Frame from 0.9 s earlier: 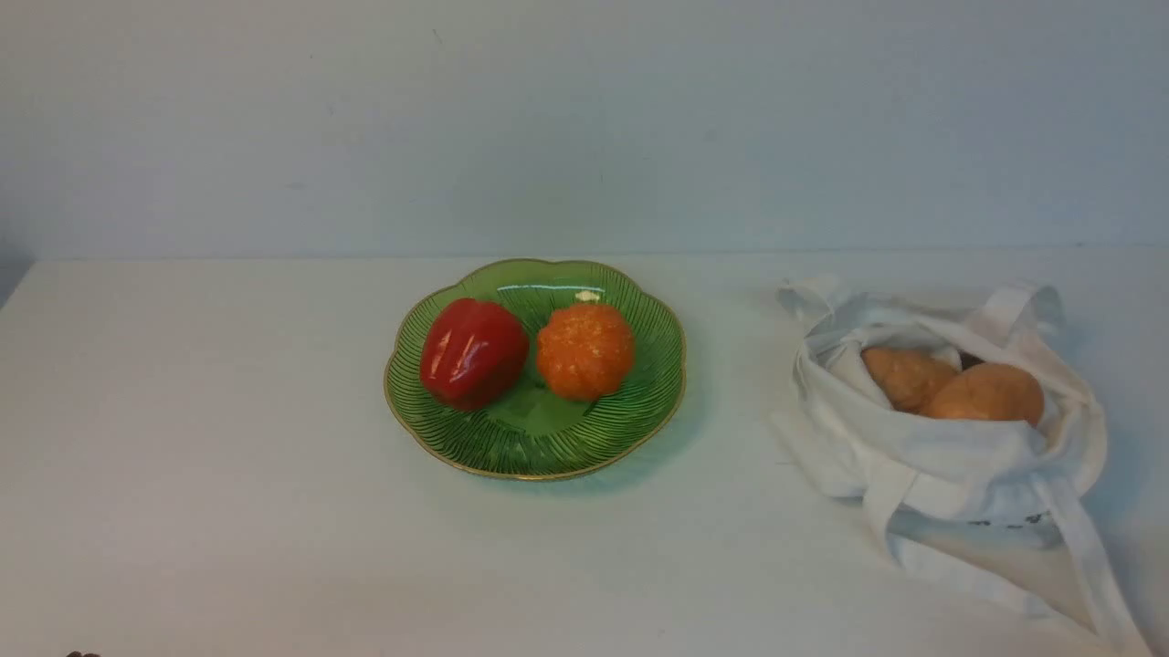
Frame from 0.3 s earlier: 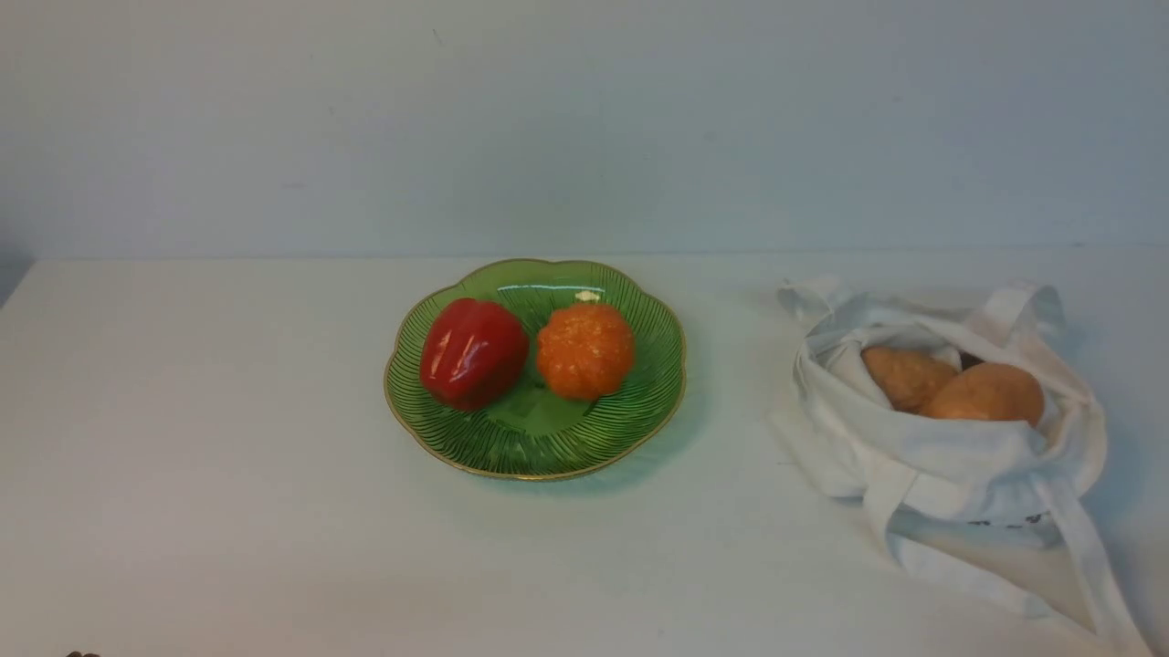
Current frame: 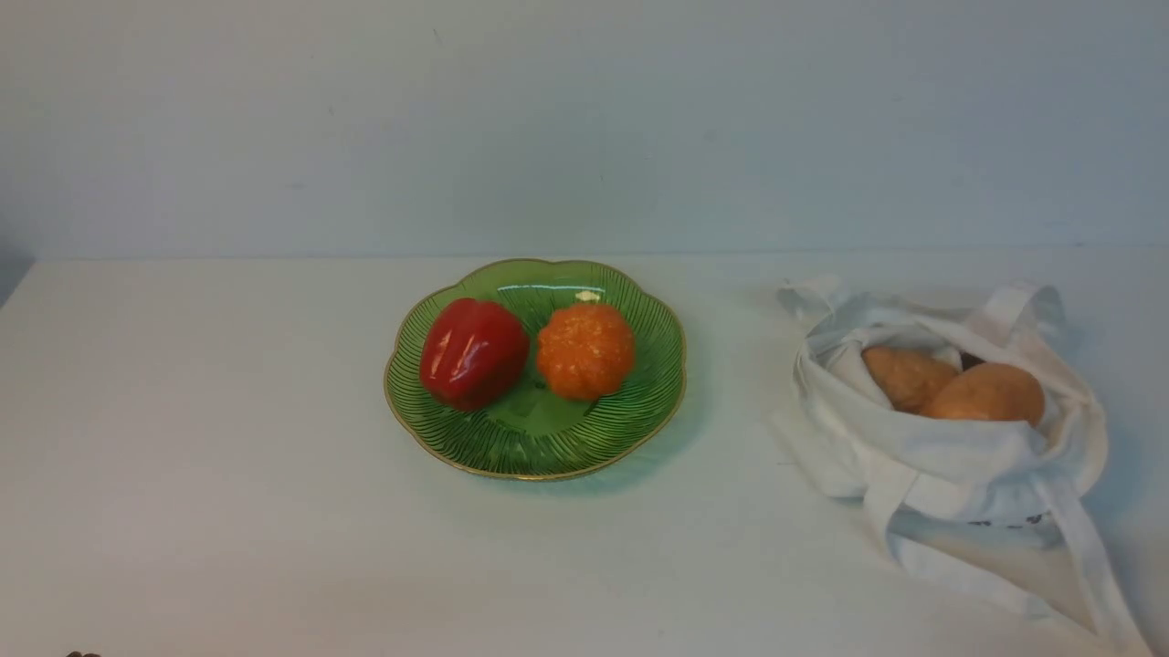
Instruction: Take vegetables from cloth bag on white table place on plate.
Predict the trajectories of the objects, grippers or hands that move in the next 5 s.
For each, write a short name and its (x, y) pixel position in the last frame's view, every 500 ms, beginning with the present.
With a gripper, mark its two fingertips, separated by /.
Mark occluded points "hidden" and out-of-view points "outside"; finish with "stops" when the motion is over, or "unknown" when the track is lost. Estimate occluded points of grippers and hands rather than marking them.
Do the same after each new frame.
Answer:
smooth oval brown potato: (985, 400) (985, 400) (985, 400) (985, 400) (985, 400) (912, 335) (821, 253) (733, 210) (654, 322) (586, 418) (584, 418)
robot's right gripper: outside outside outside (1153, 333)/(1153, 333) (1006, 333)/(1068, 342) (944, 392)/(1046, 417) (959, 312)/(1048, 329) (649, 204)/(726, 221) (565, 362)/(645, 370) (628, 230)/(685, 220) outside

